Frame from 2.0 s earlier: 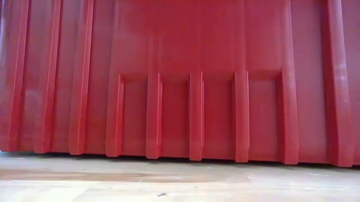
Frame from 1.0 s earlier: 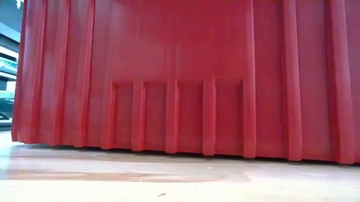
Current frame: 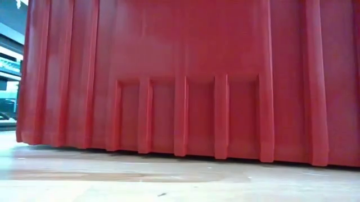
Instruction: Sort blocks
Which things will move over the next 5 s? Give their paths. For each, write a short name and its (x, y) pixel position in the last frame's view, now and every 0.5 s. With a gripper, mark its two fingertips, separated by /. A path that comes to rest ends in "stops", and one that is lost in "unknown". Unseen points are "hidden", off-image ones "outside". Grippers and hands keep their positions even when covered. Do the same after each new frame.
red ribbed plastic bin: (190, 76) (191, 76) (191, 75) (190, 75) (190, 75) (190, 75) (190, 75) (191, 75) (195, 74) (198, 74) (205, 74)

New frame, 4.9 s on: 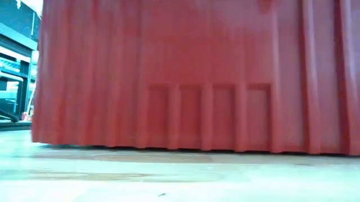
red ribbed plastic bin: (201, 74) (215, 73) (215, 73) (215, 73) (215, 71) (219, 61) (222, 50) (213, 68) (207, 74) stops

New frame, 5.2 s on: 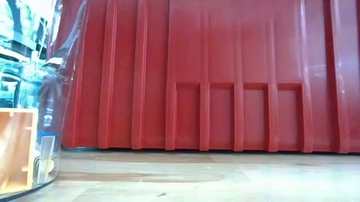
red ribbed plastic bin: (207, 74) (207, 74) (207, 74) (212, 74) (217, 74) stops
clear plastic container: (28, 98) (28, 98) (28, 98) (22, 94) (22, 101) (24, 105) stops
black robot gripper: outside outside outside outside (0, 129)/(2, 125) (0, 111)/(0, 108) outside outside outside outside outside

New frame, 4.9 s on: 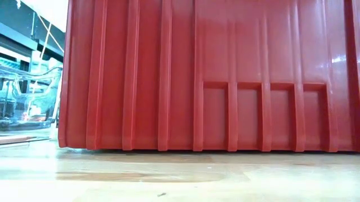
clear plastic container: (25, 105) (25, 105) (25, 105) (25, 105) (27, 105) (29, 105) (30, 105) (30, 85) (30, 84) (30, 105) (30, 105)

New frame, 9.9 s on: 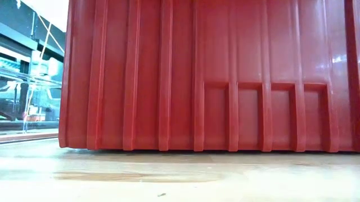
clear plastic container: (30, 105) (30, 105) (30, 105) (30, 106) (29, 108) (29, 106) (28, 97) (29, 104) (29, 103) (29, 99) (29, 98)
black robot gripper: outside (36, 57)/(51, 38) (26, 103)/(45, 92) (36, 106)/(50, 101) (51, 99)/(58, 98) (42, 124)/(57, 122) (27, 121)/(51, 124) (21, 119)/(42, 118) (10, 123)/(33, 124) (9, 131)/(25, 127) (19, 111)/(30, 108)

